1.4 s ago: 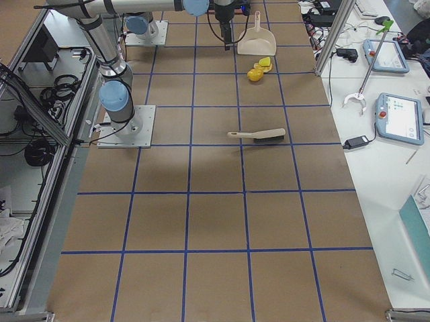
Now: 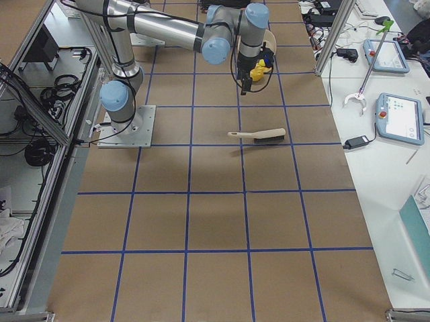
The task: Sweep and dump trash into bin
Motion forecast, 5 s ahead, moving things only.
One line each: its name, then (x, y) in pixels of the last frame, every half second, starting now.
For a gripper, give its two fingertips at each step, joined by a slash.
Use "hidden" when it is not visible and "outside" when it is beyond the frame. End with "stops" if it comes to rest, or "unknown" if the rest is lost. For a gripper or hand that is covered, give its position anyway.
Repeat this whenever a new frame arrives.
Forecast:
beige hand brush with black bristles: (261, 135) (261, 135) (261, 135) (261, 135) (261, 135) (261, 135) (260, 133) (260, 130) (260, 128) (258, 118) (256, 110)
robot's left gripper: outside outside/(243, 3) (256, 3)/(242, 5) (263, 8)/(249, 9) (269, 13)/(255, 13) (269, 15)/(255, 15) (266, 17)/(252, 17) (264, 20)/(252, 20) (262, 21)/(252, 21) (260, 22)/(254, 22) (258, 21)/(257, 21)
robot's right gripper: (239, 80)/(243, 94) (246, 109)/(250, 125) (238, 123)/(243, 138) (235, 126)/(240, 140) (234, 132)/(237, 140) (234, 133)/(236, 140) (234, 134)/(236, 139) (235, 134)/(237, 138) (233, 127)/(234, 131) (232, 114)/(232, 117) (230, 102)/(231, 105)

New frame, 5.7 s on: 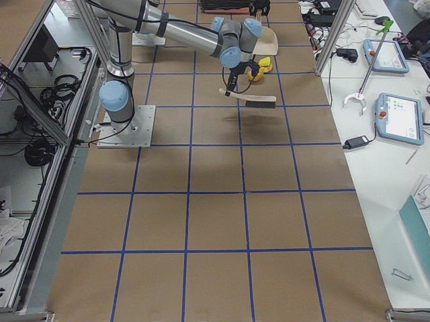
beige hand brush with black bristles: (253, 99) (251, 93) (250, 87) (251, 81) (252, 76) (251, 72) (251, 69) (251, 67) (251, 65) (250, 61) (248, 58)
round orange-yellow toy food: (255, 74) (255, 74) (255, 74) (255, 74) (256, 72) (256, 69) (256, 66) (256, 63) (257, 60) (255, 57) (254, 53)
yellow sponge piece: (265, 62) (265, 62) (265, 62) (265, 62) (265, 62) (265, 61) (267, 60) (269, 58) (271, 57) stops
curved pale yellow bread piece: (264, 68) (264, 68) (264, 68) (264, 68) (264, 68) (265, 67) (267, 65) (269, 64) stops
robot's right gripper: (227, 93)/(227, 95) (224, 86)/(223, 89) (225, 80)/(224, 82) (228, 73)/(227, 75) (230, 67)/(229, 70) (230, 64)/(229, 67) (231, 62)/(230, 64) (231, 59)/(230, 61) (229, 57)/(229, 60) (227, 54)/(227, 57) (226, 52)/(226, 55)

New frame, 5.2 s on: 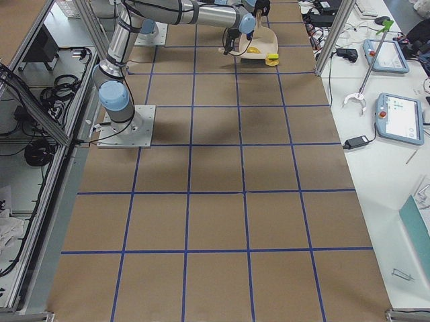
beige hand brush with black bristles: (247, 57) (246, 54) (245, 52) (245, 48) (245, 43) (245, 38) (246, 37) (248, 39) (254, 47) (258, 53) (263, 58)
round orange-yellow toy food: (253, 52) (253, 50) (253, 48) (253, 45) (253, 42) (253, 38) stops
robot's right gripper: (225, 51)/(225, 54) (224, 48)/(224, 51) (224, 46)/(224, 49) (225, 42)/(224, 45) (224, 37)/(223, 40) (223, 31)/(223, 34) (224, 27)/(223, 31) (226, 32)/(225, 35) (231, 42)/(230, 45) (238, 51)/(239, 54) (245, 58)/(246, 60)

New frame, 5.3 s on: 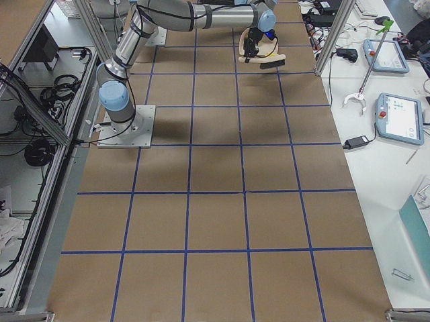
beige hand brush with black bristles: (266, 61) (266, 61) (267, 62) (265, 60) (262, 57) (259, 55) (256, 52) (254, 48) (253, 44) (251, 41) (254, 49)
yellow sponge piece: (273, 56) (273, 56) (273, 56) (271, 54) (269, 52) (266, 49) (264, 47) (263, 43) stops
robot's right gripper: (245, 60)/(246, 63) (246, 61)/(247, 63) (246, 61)/(247, 63) (243, 58)/(244, 61) (239, 56)/(240, 58) (236, 52)/(237, 54) (235, 47)/(235, 50) (232, 43)/(232, 46) (230, 37)/(230, 40) (230, 34)/(229, 37) (231, 41)/(231, 44)

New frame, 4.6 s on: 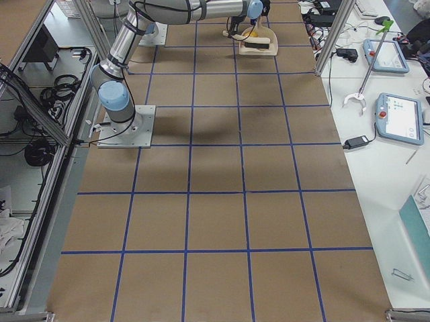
beige hand brush with black bristles: (251, 40) (254, 52) (258, 69) (260, 90) (263, 110) (263, 124) (261, 132) (260, 133) stops
beige dustpan: (259, 39) (259, 39) (259, 39) (260, 39) (261, 39) (262, 38) (263, 38) (265, 37) (267, 36) (267, 27) (266, 17)
round orange-yellow toy food: (250, 35) (250, 38) (250, 39) (251, 38) (252, 37) (253, 37) (254, 37) (255, 36) (256, 34) (256, 27) (255, 19)
yellow sponge piece: (263, 40) (263, 41) (264, 41) (264, 41) (265, 40) (266, 40) (267, 39) (269, 38) (270, 36) (270, 28) (271, 19)
curved pale yellow bread piece: hidden (261, 46) (261, 46) (262, 46) (264, 45) (265, 45) (266, 44) (267, 43) (269, 42) (269, 33) (269, 25)
robot's left gripper: (258, 22)/(257, 22) (258, 22)/(257, 22) (258, 22)/(257, 22) (258, 22)/(257, 23) (258, 22)/(257, 22) (259, 22)/(258, 22) (260, 21)/(258, 21) (261, 21)/(260, 21) (261, 20)/(260, 20) (260, 12)/(259, 12) (257, 3)/(256, 3)
robot's right gripper: (230, 35)/(229, 38) (232, 43)/(232, 46) (236, 59)/(235, 63) (242, 81)/(241, 85) (240, 106)/(240, 110) (235, 122)/(235, 126) (235, 126)/(235, 130) (234, 128)/(234, 133) stops

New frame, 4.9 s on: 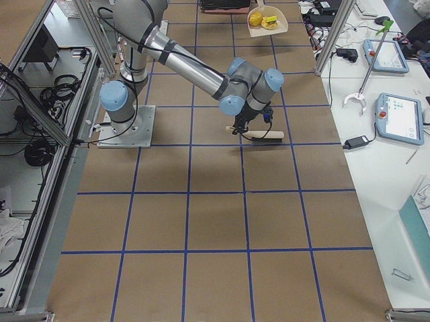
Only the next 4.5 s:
beige dustpan: (267, 19) (262, 12) (258, 4) (255, 1) hidden hidden hidden hidden hidden hidden
robot's left gripper: (258, 6)/(257, 6) outside outside outside outside outside outside outside outside outside
robot's right gripper: (233, 129)/(233, 134) (233, 129)/(233, 134) (233, 129)/(233, 135) (233, 128)/(234, 135) (233, 128)/(234, 136) (234, 127)/(234, 136) (234, 127)/(234, 136) (236, 124)/(237, 135) (241, 109)/(242, 123) (241, 90)/(242, 105)

